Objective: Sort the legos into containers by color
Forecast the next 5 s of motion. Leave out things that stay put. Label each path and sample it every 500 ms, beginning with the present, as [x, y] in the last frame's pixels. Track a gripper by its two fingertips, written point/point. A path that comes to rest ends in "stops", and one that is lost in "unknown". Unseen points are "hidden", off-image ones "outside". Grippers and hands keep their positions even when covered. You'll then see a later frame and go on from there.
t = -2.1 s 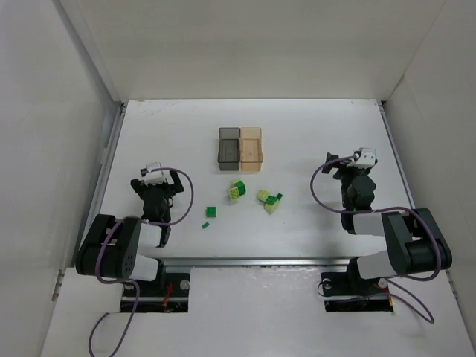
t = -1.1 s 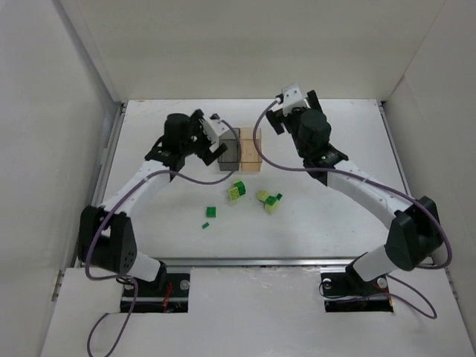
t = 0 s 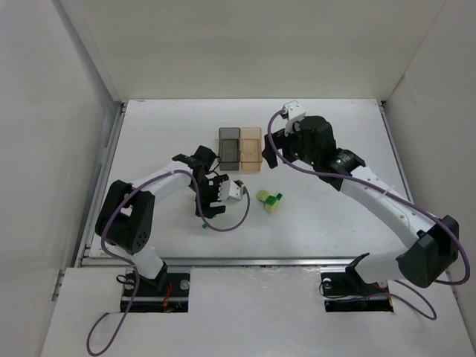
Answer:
dark green square brick: [211, 212] hidden hidden hidden [232, 153] [233, 158] hidden [233, 158] stops
robot's left gripper: [215, 197]/[212, 217] [213, 207]/[212, 216] [211, 186]/[212, 194] [231, 131]/[234, 138] [225, 136]/[234, 152] [209, 167]/[216, 183] [204, 213]/[212, 227] [206, 223]/[207, 225] [210, 175]/[212, 177] [229, 137]/[231, 138] [222, 141]/[232, 152]
robot's right gripper: [263, 152]/[286, 140] [262, 155]/[285, 144] [261, 149]/[284, 138] [268, 140]/[292, 133] [266, 141]/[289, 133] [258, 152]/[280, 142] [259, 161]/[283, 154] [264, 162]/[288, 156] [262, 156]/[286, 151] [256, 155]/[280, 150] [255, 155]/[278, 149]

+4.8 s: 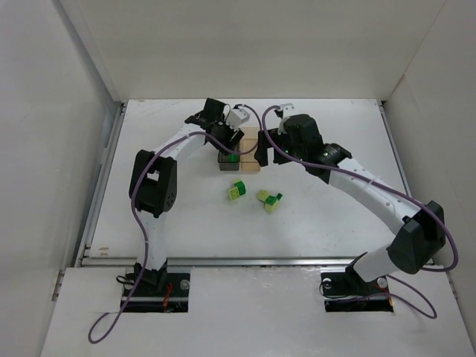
dark green rectangular brick: [240, 187] [240, 187] [240, 187] [242, 188] [243, 188] [243, 176] [243, 164] [244, 163] [245, 163] [245, 162] [246, 156]
lime green brick: [237, 183] [237, 183] [237, 183] hidden hidden hidden [242, 150] [243, 156] [243, 156] [243, 155] [245, 151]
robot's left gripper: [223, 141]/[233, 151] [224, 148]/[234, 170] [231, 186]/[238, 206] [232, 195]/[236, 203] [235, 194]/[239, 200] [227, 159]/[230, 169] [235, 151]/[237, 161] [240, 160]/[240, 170] [239, 159]/[240, 168] [238, 160]/[239, 170] [237, 175]/[237, 185]
robot's right gripper: [256, 155]/[279, 149] [257, 159]/[280, 153] [265, 163]/[289, 157] [268, 167]/[291, 161] [268, 167]/[292, 161] [271, 152]/[294, 145] [246, 150]/[264, 144] [240, 154]/[256, 148] [243, 153]/[249, 150] [241, 155]/[246, 153] [238, 134]/[244, 134]

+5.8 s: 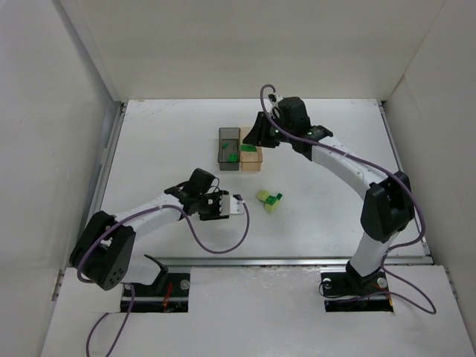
dark green rectangular brick: [248, 148] [256, 132] [266, 100] [268, 90] [265, 93] [261, 102] [249, 128] [231, 152] [225, 150] hidden [232, 155]
lime green brick: [249, 144] [258, 127] [270, 92] [273, 81] [269, 85] [265, 94] [263, 100] hidden hidden [254, 139] [254, 141]
robot's left gripper: [219, 205]/[219, 214] [220, 193]/[222, 216] [231, 94]/[256, 114] [255, 96]/[272, 113] [261, 92]/[275, 107] [263, 96]/[269, 102] [240, 137]/[247, 141] [216, 145]/[223, 148] [219, 142]/[226, 145] [219, 137]/[239, 147] [218, 162]/[229, 183]
robot's right gripper: [244, 141]/[251, 141] [250, 137]/[257, 138] [269, 87]/[277, 90] [270, 79]/[277, 82] [268, 87]/[274, 90] [266, 89]/[272, 93] [264, 94]/[271, 97] [248, 124]/[255, 126] [242, 136]/[259, 139] [247, 120]/[266, 123] [260, 130]/[280, 131]

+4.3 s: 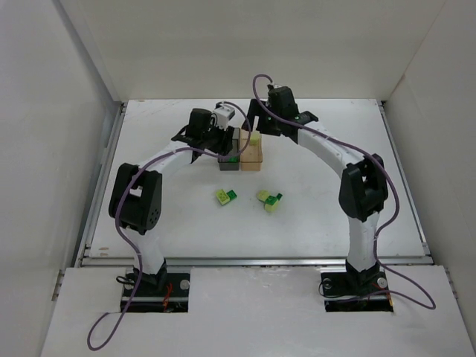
lime green studded brick: [222, 196] [222, 196] hidden hidden hidden [234, 172] [239, 158] [239, 158] [238, 153] [238, 148] [246, 143]
small dark green square brick: [232, 195] [232, 195] [232, 195] [232, 195] [234, 191] [242, 169] [246, 156] hidden hidden hidden hidden
robot's left gripper: [222, 142]/[232, 147] [217, 136]/[234, 150] [216, 184]/[226, 203] [220, 189]/[227, 201] [223, 190]/[228, 200] [232, 163]/[236, 175] [237, 148]/[241, 161] [237, 147]/[241, 160] [236, 144]/[241, 157] [230, 140]/[237, 152] [244, 142]/[250, 151]
robot's right gripper: [243, 127]/[262, 130] [255, 122]/[274, 124] [258, 139]/[278, 139] [258, 145]/[279, 144] [259, 145]/[280, 144] [263, 143]/[282, 141] [243, 153]/[253, 147] [243, 155]/[246, 153] [239, 143]/[241, 143] [227, 142]/[242, 142] [273, 109]/[290, 113]

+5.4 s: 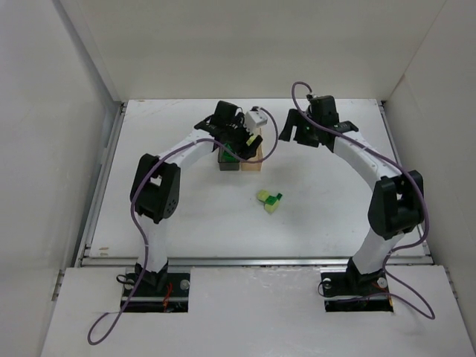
lime green studded brick: [251, 140] [251, 150] [249, 152] [249, 152] [249, 152] [249, 152] [249, 152] hidden hidden [249, 152] [249, 152]
lime green brick: [263, 196] [263, 196] [263, 196] [263, 196] [262, 196] [260, 197] [258, 193] [252, 187] [249, 185] [249, 177] [249, 172]
dark green square brick: [271, 201] [271, 201] [271, 201] hidden hidden hidden hidden hidden hidden [257, 180] [257, 180]
lime green brick: [271, 206] [271, 206] [271, 206] [271, 206] [270, 206] [269, 207] [267, 203] [261, 198] [260, 197] [260, 191] [260, 187]
robot's left gripper: [245, 139]/[256, 155] [238, 139]/[250, 157] [230, 156]/[242, 176] [228, 154]/[240, 174] [228, 154]/[239, 172] [228, 157]/[238, 175] [231, 159]/[238, 175] [245, 168]/[242, 195] [249, 172]/[245, 191] [250, 160]/[249, 182] [254, 158]/[253, 177]
robot's right gripper: [281, 138]/[299, 141] [266, 183]/[285, 180] [262, 197]/[278, 193] [264, 200]/[277, 193] [266, 201]/[273, 197] [263, 207]/[273, 200] [263, 204]/[270, 199] [255, 194]/[262, 188] [255, 198]/[262, 191] [253, 183]/[260, 176] [253, 182]/[260, 175]

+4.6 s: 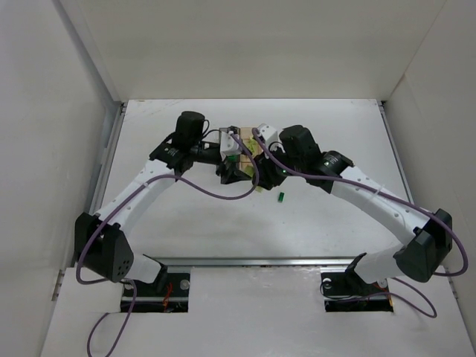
lime green brick: [249, 172] [249, 172] [249, 171] [247, 171] [248, 163] [251, 149] [254, 156] [254, 156] [254, 156] hidden hidden
dark green square brick: [257, 180] [257, 180] [257, 180] [257, 179] [262, 183] [273, 171] [277, 156] [275, 138] [269, 135] [266, 135] [266, 145]
lime green brick: [260, 187] [260, 187] [260, 187] [260, 186] [267, 191] [277, 180] [280, 166] [275, 148] [272, 144] [269, 145] [266, 151]
robot's left gripper: [252, 155]/[252, 177] [253, 162]/[251, 179] [252, 164]/[250, 180] [251, 168]/[250, 177] [250, 159]/[250, 168] [248, 143]/[252, 149] [248, 139]/[258, 151] [249, 127]/[264, 152] [256, 135]/[270, 159] [263, 145]/[267, 152] [262, 147]/[266, 154]
robot's right gripper: [253, 181]/[259, 174] [253, 182]/[260, 175] [253, 182]/[260, 175] [253, 182]/[259, 175] [260, 191]/[268, 187] [275, 173]/[284, 172] [277, 162]/[286, 161] [273, 142]/[281, 144] [268, 138]/[276, 142] [262, 139]/[270, 142] [261, 139]/[270, 143]

